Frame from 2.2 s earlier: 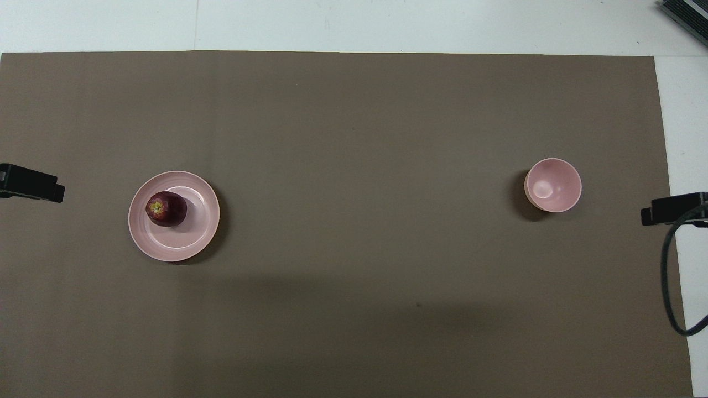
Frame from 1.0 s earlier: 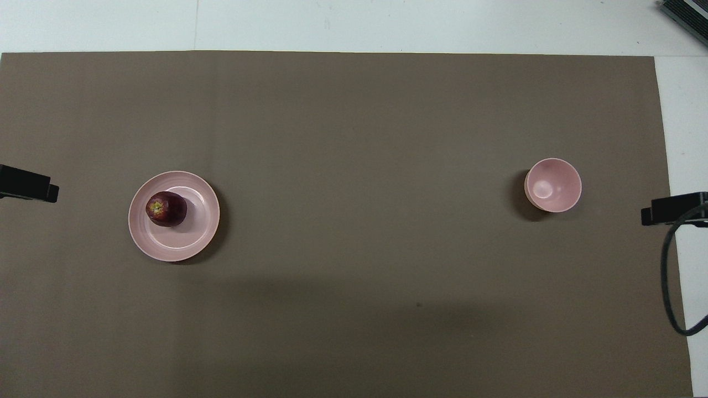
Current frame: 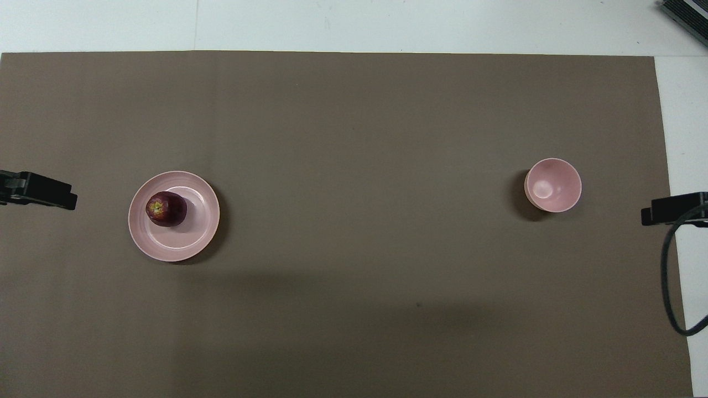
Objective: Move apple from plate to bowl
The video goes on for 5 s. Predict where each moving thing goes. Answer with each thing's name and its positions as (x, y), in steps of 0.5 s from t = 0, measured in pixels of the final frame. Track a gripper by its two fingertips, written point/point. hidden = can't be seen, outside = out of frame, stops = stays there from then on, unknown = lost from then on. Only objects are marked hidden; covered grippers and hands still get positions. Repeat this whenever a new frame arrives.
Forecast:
dark red apple: (166, 209) (166, 209) (166, 209) (166, 209) (166, 209) (166, 209) (168, 210) (158, 205) (138, 199) (147, 209) (190, 215)
robot's left gripper: (68, 202)/(4, 197) (95, 198)/(37, 194) (101, 194)/(47, 189) (109, 197)/(61, 189) (155, 190)/(112, 183) (183, 204)/(143, 198) (186, 214)/(154, 210) (178, 210)/(146, 206) (160, 200)/(124, 195) (161, 213)/(122, 207) (214, 213)/(175, 223)

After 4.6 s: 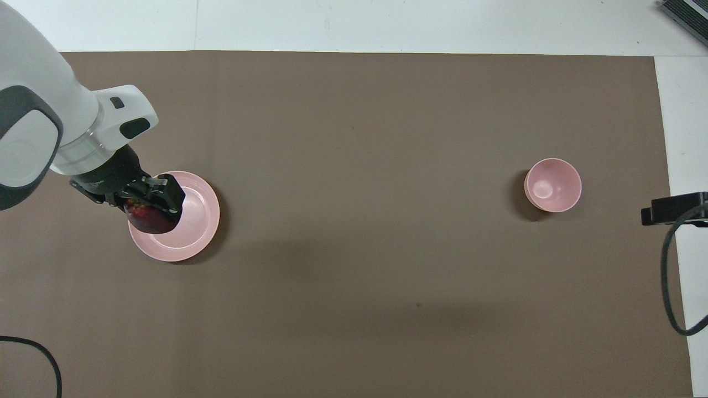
dark red apple: (152, 212) (206, 217) (246, 202) (284, 185) (335, 198) (395, 223) (437, 247) (457, 263) (460, 265) (462, 264) (476, 257)
robot's left gripper: (176, 215)/(136, 212) (231, 211)/(193, 227) (268, 192)/(237, 223) (303, 157)/(280, 205) (355, 174)/(336, 226) (419, 196)/(405, 251) (458, 219)/(442, 277) (479, 236)/(460, 295) (481, 237)/(463, 296) (481, 237)/(462, 296) (467, 229)/(439, 303)
robot's right gripper: outside/(650, 217) outside/(650, 217) outside/(650, 218) (624, 231)/(578, 234) (500, 236)/(466, 233) (473, 240)/(450, 226) (471, 242)/(448, 229) (470, 250)/(447, 239) (468, 265)/(444, 256) (467, 265)/(445, 258) (483, 260)/(459, 252)

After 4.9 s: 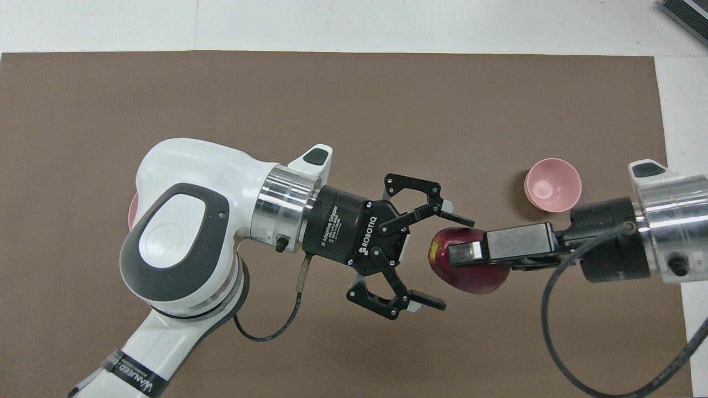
dark red apple: (470, 260) (517, 241) (553, 219) (556, 193) (556, 191) hidden hidden hidden hidden (553, 190) (553, 190)
robot's left gripper: (472, 227)/(447, 301) (430, 229)/(395, 289) (362, 219)/(318, 253) (284, 188)/(238, 209) (231, 171)/(188, 198) (182, 156)/(144, 188) (125, 144)/(80, 171) (42, 138)/outside (0, 163)/outside (1, 170)/outside (17, 194)/outside
robot's right gripper: (478, 261)/(454, 253) (545, 242)/(510, 237) (576, 214)/(536, 214) (584, 185)/(543, 192) (586, 180)/(547, 191) (588, 182)/(549, 193) (582, 186)/(546, 197) (583, 187)/(546, 198) (586, 184)/(545, 196) (600, 180)/(554, 187) (647, 193)/(591, 193)

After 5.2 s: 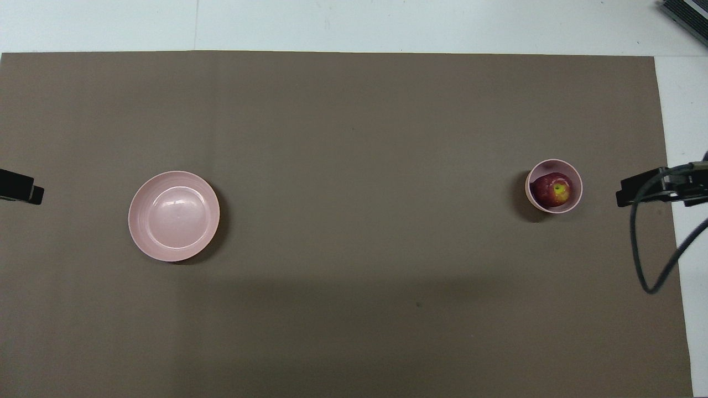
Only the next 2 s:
robot's right gripper: (685, 200)/(623, 199) outside/(655, 206) outside/(652, 205) stops

